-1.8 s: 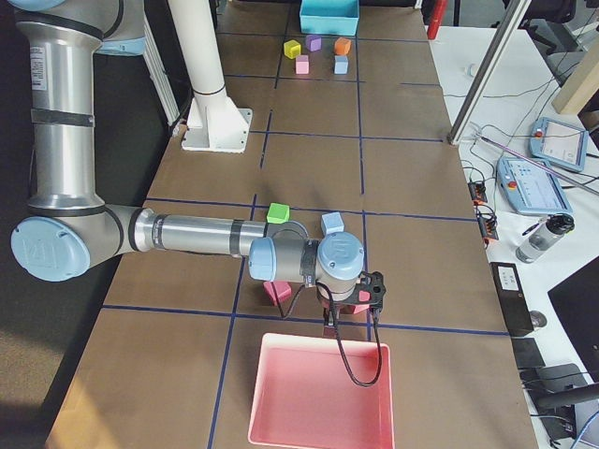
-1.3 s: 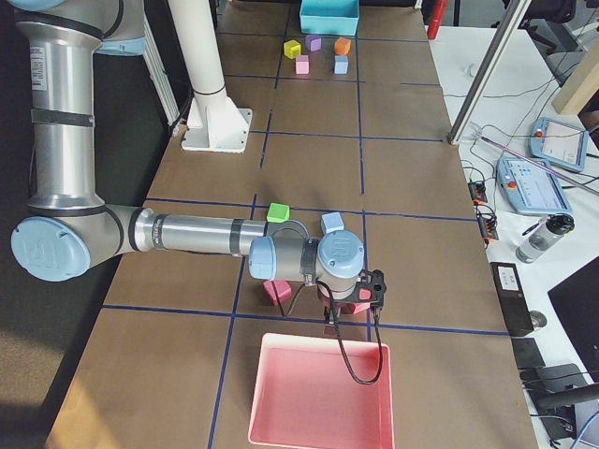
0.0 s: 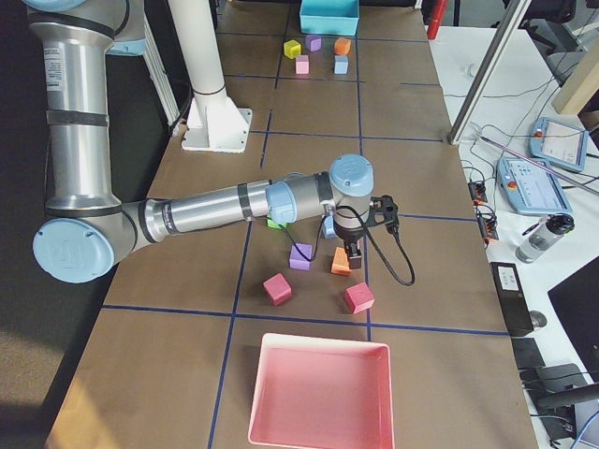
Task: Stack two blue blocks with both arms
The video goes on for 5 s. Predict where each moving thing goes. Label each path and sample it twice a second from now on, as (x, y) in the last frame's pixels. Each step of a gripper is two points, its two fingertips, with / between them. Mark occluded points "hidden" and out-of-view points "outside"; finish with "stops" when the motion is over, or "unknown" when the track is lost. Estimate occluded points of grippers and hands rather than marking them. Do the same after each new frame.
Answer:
light blue block: (332, 224) (332, 224) (332, 224) (332, 224) (332, 224) (337, 207) (343, 177) (337, 157) (331, 137) (328, 129) (327, 129)
robot's left gripper: outside outside outside outside outside outside (347, 7)/(344, 15) (348, 18)/(345, 25) stops
robot's right gripper: (346, 229)/(352, 258) (339, 209)/(343, 233) (335, 207)/(340, 230) (330, 211)/(336, 232) (330, 215)/(335, 235) (334, 210)/(338, 222) (341, 172)/(343, 184) (332, 142)/(331, 153) (329, 128)/(327, 138) (329, 125)/(327, 133) (328, 124)/(326, 134)

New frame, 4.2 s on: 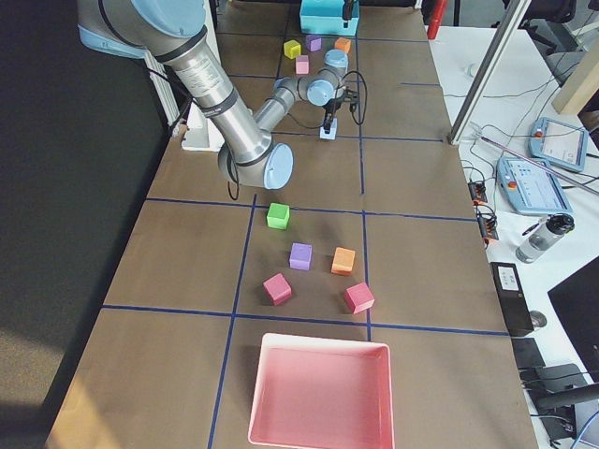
robot's left gripper: (348, 19)/(344, 27) (348, 19)/(344, 27) (348, 19)/(344, 27) (348, 19)/(344, 26) (347, 31)/(344, 39) (344, 46)/(342, 56) (340, 51)/(339, 61) (337, 57)/(336, 68) (337, 63)/(336, 69) (337, 58)/(336, 64) (340, 52)/(339, 58)
robot's right gripper: (330, 125)/(327, 134) (328, 125)/(326, 134) (328, 122)/(326, 134) (330, 104)/(327, 119) (335, 88)/(332, 104) (352, 99)/(351, 116) (367, 105)/(368, 124) (374, 111)/(377, 131) (377, 112)/(380, 133) (378, 118)/(381, 140) (371, 151)/(377, 175)

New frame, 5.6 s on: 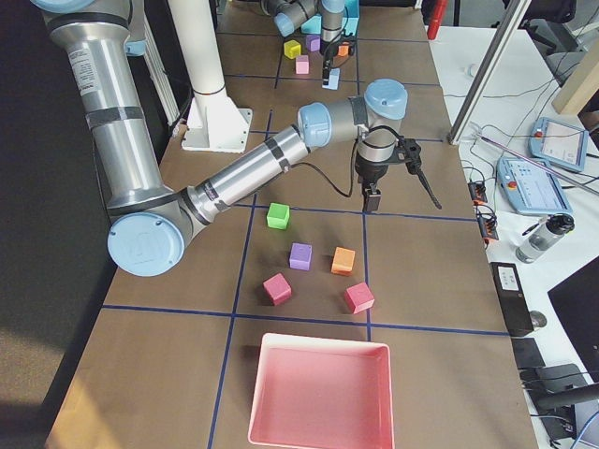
light blue block: (331, 79) (332, 94) (332, 109) hidden hidden hidden hidden (330, 117) stops
robot's left gripper: (326, 80)/(324, 87) (327, 103)/(325, 111) (327, 110)/(326, 118) (325, 112)/(324, 120) (326, 115)/(324, 123) (327, 111)/(325, 124) (327, 103)/(325, 116) (330, 73)/(328, 84) (345, 36)/(342, 46) (351, 2)/(348, 11) outside
robot's right gripper: (362, 185)/(367, 212) (360, 188)/(365, 216) (361, 189)/(365, 216) (361, 190)/(365, 217) (361, 190)/(366, 217) (361, 190)/(366, 217) (361, 189)/(366, 217) (360, 201)/(366, 229) (349, 252)/(354, 283) (345, 269)/(351, 301) (347, 270)/(352, 302)

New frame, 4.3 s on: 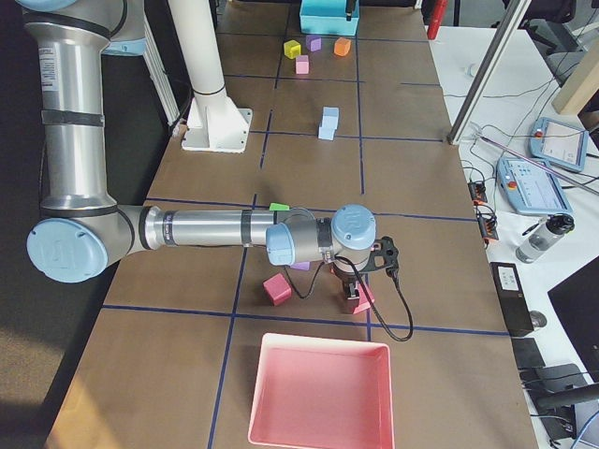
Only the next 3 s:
robot's left gripper: (351, 13)/(347, 22) outside/(344, 0) outside outside stops

